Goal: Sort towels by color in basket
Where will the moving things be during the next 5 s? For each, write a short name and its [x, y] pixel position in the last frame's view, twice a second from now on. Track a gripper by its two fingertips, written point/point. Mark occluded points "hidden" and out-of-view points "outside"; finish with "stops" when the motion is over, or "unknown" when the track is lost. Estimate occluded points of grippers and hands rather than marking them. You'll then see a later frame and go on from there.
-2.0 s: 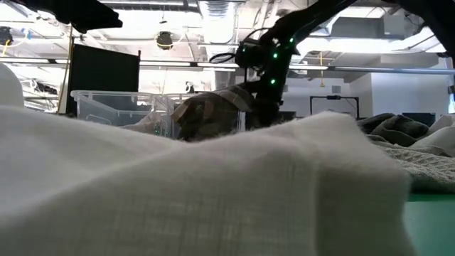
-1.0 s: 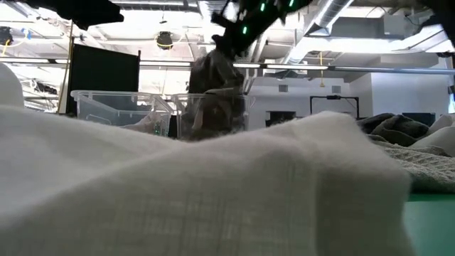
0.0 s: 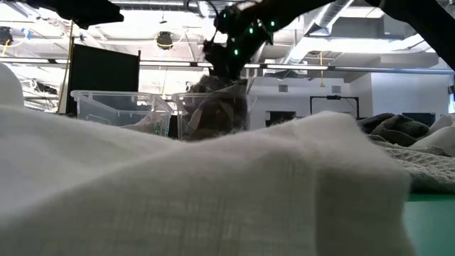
gray-brown patterned towel: [218, 114] [217, 112] [218, 116] [219, 121] [219, 120] [220, 120] [221, 121] [221, 121] [223, 123] [229, 121] [229, 122]
clear bin of colored towels: [213, 129] [213, 129] [213, 129] [213, 129] [214, 129] [215, 129] [216, 129] [216, 129] [219, 129] [225, 128] [225, 128]
robot's right gripper: [203, 97]/[205, 98] [231, 83]/[238, 87] [196, 74]/[202, 77] [216, 135]/[222, 135] [208, 60]/[215, 64] [205, 88]/[211, 90] [216, 136]/[222, 134] [211, 69]/[218, 71] [210, 143]/[215, 141] [212, 90]/[218, 90] [214, 103]/[221, 103]

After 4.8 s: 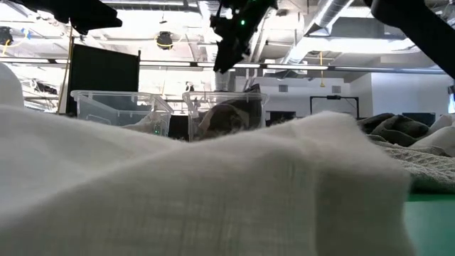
white towel: [188, 181] [188, 181] [188, 181] [188, 181] [188, 181] [188, 181] [188, 181] [188, 181] [189, 181] [165, 183] [137, 155]
robot's left gripper: [121, 14]/[117, 6] [121, 14]/[117, 7] [121, 14]/[117, 7] [119, 19]/[115, 11] [134, 27]/[132, 20] [162, 66]/[158, 65] [157, 112]/[148, 113] [110, 79]/[71, 59] [18, 64]/outside outside [61, 91]/[59, 91]
robot's right gripper: [213, 72]/[220, 73] [217, 148]/[222, 146] [226, 67]/[232, 69] [264, 42]/[270, 46] [276, 61]/[282, 64] [277, 52]/[287, 53] [276, 37]/[284, 40] [284, 37]/[290, 41] [300, 49]/[312, 52] [305, 33]/[317, 38] [305, 33]/[317, 39]

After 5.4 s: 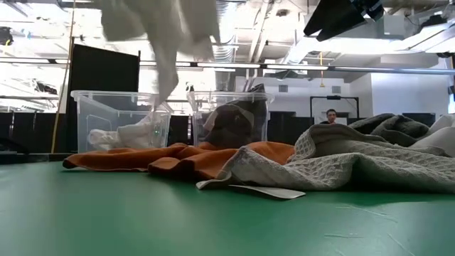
white towel: [161, 30] [135, 44] [129, 71] [122, 97] [116, 124] stops
robot's left gripper: outside [137, 8]/[137, 8] [139, 67]/[139, 67] [141, 104]/[142, 104] [125, 142]/[126, 142] [123, 137]/[124, 140] [131, 98]/[132, 98] [117, 132]/[117, 129] [124, 126]/[124, 121] [151, 103]/[151, 105] [138, 146]/[138, 147]
robot's right gripper: [305, 33]/[317, 39] [304, 32]/[316, 38] [304, 32]/[316, 38] [304, 33]/[316, 38] [305, 31]/[317, 37] [305, 28]/[316, 35] [302, 33]/[314, 39] [298, 38]/[311, 42] [299, 38]/[311, 41] [296, 34]/[308, 39] [296, 34]/[308, 38]

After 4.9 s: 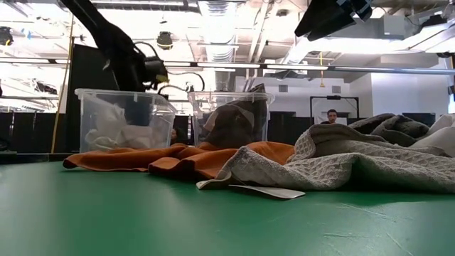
orange towel: [189, 159] [189, 159] [189, 159] [189, 159] [189, 159] [189, 160] [190, 159] [197, 149] [197, 149] [188, 161] [188, 160]
robot's left gripper: [145, 140]/[145, 141] [147, 115]/[148, 115] [139, 112]/[140, 111] [146, 51]/[145, 46] [150, 36]/[144, 27] [148, 47]/[142, 41] [136, 43]/[126, 35] [134, 46]/[125, 39] [130, 50]/[121, 43] stops
robot's right gripper: [296, 34]/[308, 38] [296, 34]/[308, 38] [296, 35]/[308, 39] [298, 42]/[306, 48] [270, 79]/[276, 80] [234, 147]/[238, 138] [231, 177]/[232, 171] [228, 134]/[228, 134] [226, 104]/[227, 103] [226, 129]/[229, 126] [236, 177]/[233, 169]

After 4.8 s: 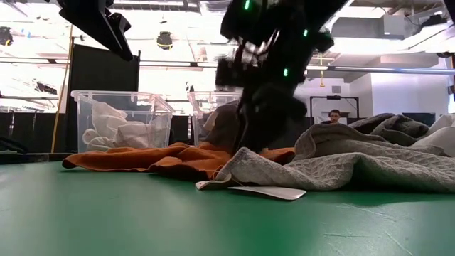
orange towel: [188, 161] [189, 159] [206, 137] [211, 73] [235, 64] [229, 77] [226, 100] [227, 104] stops
robot's left gripper: [131, 49]/[121, 42] [130, 49]/[121, 42] [132, 48]/[123, 43] [157, 10]/[150, 3] [180, 2]/outside [165, 33]/[167, 33] [156, 30]/[157, 27] stops
robot's right gripper: [238, 164]/[233, 158] [230, 172]/[229, 169] [236, 92]/[236, 92] outside outside [226, 23]/[226, 24] [222, 109]/[223, 109] [223, 119]/[227, 121] [219, 77]/[225, 84] [218, 131]/[224, 135] [220, 86]/[226, 90]

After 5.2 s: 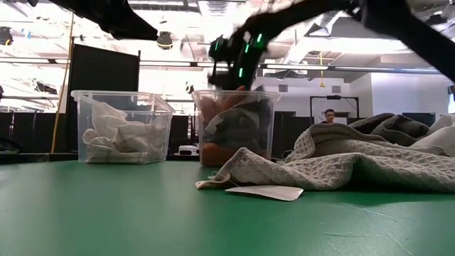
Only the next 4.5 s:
gray-brown patterned towel: [240, 123] [239, 126] [240, 124] [240, 124] [240, 124] [240, 124] [240, 124] [240, 124] [241, 126] [247, 128]
orange towel: [230, 105] [228, 112] [230, 106] [230, 106] [230, 106] [230, 106] [230, 106] [230, 106] [229, 112] [236, 114]
dark gray towel: [390, 132] [390, 132] [390, 132] [390, 132] [387, 130] [322, 94] [253, 44] [237, 73] [247, 98] [256, 102]
robot's left gripper: [157, 29]/[157, 25] [155, 32]/[155, 28] [153, 37]/[152, 34] [153, 37]/[152, 33] [153, 36]/[152, 33] [157, 28]/[156, 25] [156, 30]/[155, 27] [156, 30]/[155, 27] [154, 34]/[153, 31] [154, 34]/[153, 31]
robot's right gripper: [221, 123]/[227, 124] [224, 120]/[230, 121] [297, 62]/[300, 65] [350, 121]/[347, 121] [358, 135]/[357, 135] [280, 42]/[280, 43] outside [223, 17]/[223, 17] [223, 115]/[224, 115] [230, 131]/[233, 132]

